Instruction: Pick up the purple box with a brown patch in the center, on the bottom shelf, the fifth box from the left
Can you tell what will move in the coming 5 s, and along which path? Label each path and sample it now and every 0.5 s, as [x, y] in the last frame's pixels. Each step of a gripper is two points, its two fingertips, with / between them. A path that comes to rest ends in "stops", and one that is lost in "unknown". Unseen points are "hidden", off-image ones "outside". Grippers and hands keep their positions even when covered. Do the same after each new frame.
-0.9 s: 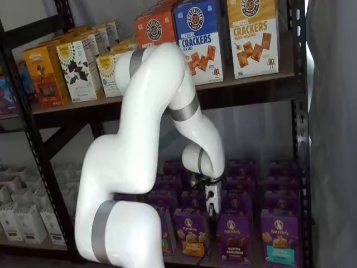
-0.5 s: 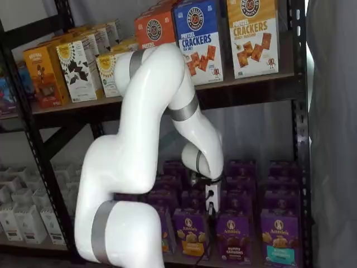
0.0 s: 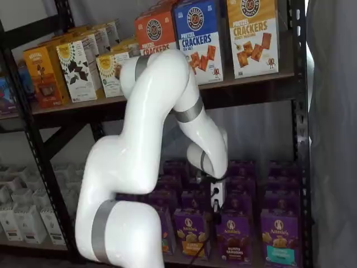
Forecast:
purple Annie's box with brown label: [234, 238] [234, 238] [234, 238] [234, 238] [234, 238] [234, 238] [234, 238] [234, 238] [233, 239] [231, 243] [228, 250]
gripper: [217, 222]/[220, 203] [221, 225]/[224, 206] [224, 227]/[226, 209] [227, 231]/[229, 213] [227, 229]/[229, 216] [227, 230]/[228, 217] [226, 230]/[227, 218] [226, 229]/[227, 219] [225, 227]/[226, 220] [224, 231]/[224, 224] [219, 237]/[220, 229]

